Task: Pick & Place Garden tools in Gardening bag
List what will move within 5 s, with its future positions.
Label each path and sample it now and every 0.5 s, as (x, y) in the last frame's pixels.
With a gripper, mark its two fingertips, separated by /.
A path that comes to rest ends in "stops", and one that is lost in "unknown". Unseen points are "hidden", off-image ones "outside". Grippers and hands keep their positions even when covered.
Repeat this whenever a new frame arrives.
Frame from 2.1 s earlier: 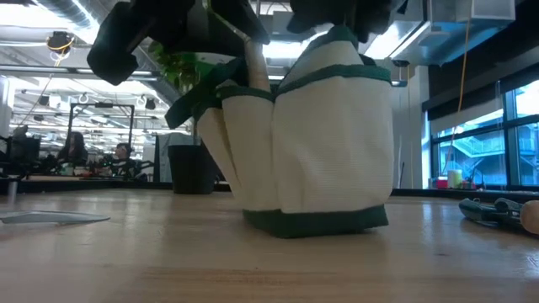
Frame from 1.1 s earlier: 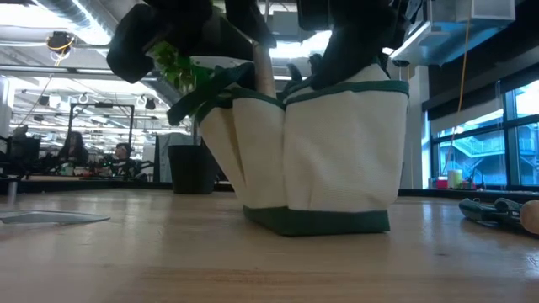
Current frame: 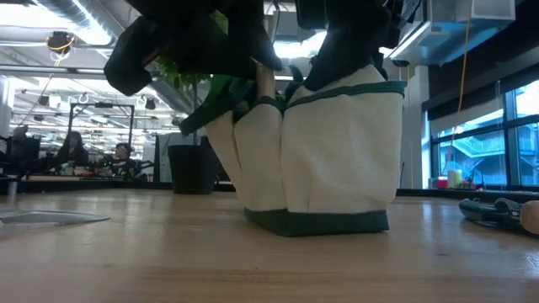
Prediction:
hand rake with wooden handle: (266, 86) (270, 75) (268, 78) (265, 85) (263, 89) (265, 90) (266, 91) (270, 94) (274, 96) stops
left gripper: (261, 77)/(280, 69) (268, 58)/(290, 49) (263, 65)/(289, 49) (256, 78)/(285, 53) (252, 86)/(283, 52) (251, 75)/(283, 41) (246, 51)/(286, 26) (261, 43)/(294, 19) (272, 40)/(298, 19) (266, 53)/(294, 44) (267, 72)/(296, 62)
right gripper: (305, 88)/(330, 88) (306, 83)/(330, 85) (305, 86)/(329, 88) (304, 91)/(328, 92) (304, 94)/(327, 94) (304, 94)/(328, 94) (305, 94)/(328, 94) (313, 95)/(333, 95) (320, 96)/(337, 96) stops

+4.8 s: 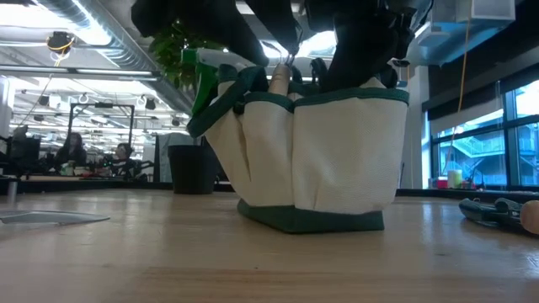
canvas gardening bag with green trim: (304, 148) (304, 148) (307, 151) (305, 152) (303, 154) (305, 156) (307, 155) (311, 153) (305, 142) (304, 137) (304, 136)
hand rake with wooden handle: (276, 96) (277, 97) (280, 101) (280, 103) (280, 106) (282, 106) (284, 104) (286, 100) (270, 79) (265, 73) (265, 72)
left gripper: (267, 65)/(296, 55) (266, 82)/(297, 74) (272, 91)/(302, 94) (273, 94)/(301, 96) (268, 103)/(296, 100) (269, 109)/(297, 114) (257, 109)/(279, 101) (234, 24)/(253, 30) (226, 11)/(246, 3) (195, 16)/(226, 0) (221, 10)/(248, 0)
right gripper: (323, 97)/(339, 97) (323, 97)/(339, 97) (324, 98)/(341, 98) (323, 98)/(340, 98) (323, 103)/(340, 103) (325, 105)/(342, 105) (327, 107)/(344, 107) (334, 102)/(351, 102) (314, 82)/(335, 83) (294, 50)/(325, 64) (294, 44)/(327, 61)

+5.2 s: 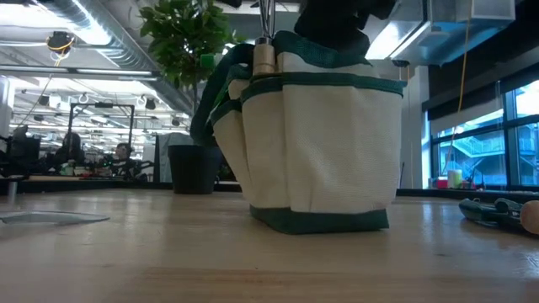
canvas gardening bag with green trim: (304, 136) (304, 136) (304, 135) (304, 135) (304, 135) (305, 136) (306, 136) (312, 137) (310, 137) (312, 139) (315, 139)
hand rake with wooden handle: (264, 72) (265, 71) (266, 71) (266, 71) (267, 71) (269, 72) (269, 72) (269, 72) (268, 85) (271, 97) (274, 100)
left gripper: (238, 7)/(261, 0) (231, 11)/(260, 0) (224, 15)/(258, 0) (217, 19)/(257, 0) (233, 26)/(271, 6) (249, 34)/(286, 13) (261, 39)/(293, 20) (260, 41)/(275, 38) (261, 58)/(279, 66) (266, 71)/(282, 72) (265, 77)/(286, 71)
right gripper: (296, 44)/(328, 61) (295, 43)/(328, 60) (295, 43)/(327, 59) (295, 42)/(327, 59) (299, 48)/(327, 60) (303, 54)/(327, 61) (305, 60)/(326, 63) (303, 64)/(323, 65) (299, 67)/(320, 66) stops

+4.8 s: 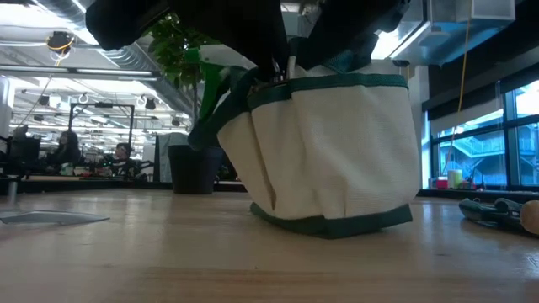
canvas gardening bag with green trim: (316, 140) (314, 138) (306, 136) stops
hand rake with wooden handle: (275, 102) (272, 98) (264, 95) stops
left gripper: (269, 77)/(286, 74) (259, 76)/(286, 67) (223, 49)/(278, 19) (137, 39)/(179, 6) outside outside outside outside outside (37, 84)/(29, 52) (31, 78)/(32, 44)
right gripper: (298, 68)/(318, 66) (299, 63)/(319, 62) (294, 67)/(315, 66) (301, 64)/(321, 64) (309, 37)/(330, 36) outside outside outside outside outside outside

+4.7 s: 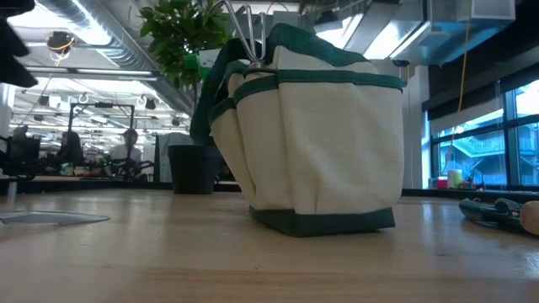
left gripper: (37, 84)/(29, 52) (27, 74)/(34, 39) (16, 63)/(39, 25) (10, 57)/(42, 17) (20, 62)/(40, 25) (49, 67)/(48, 37) (91, 55)/(94, 26) (105, 57)/(111, 30) (106, 55)/(112, 27) (106, 42)/(105, 15) outside

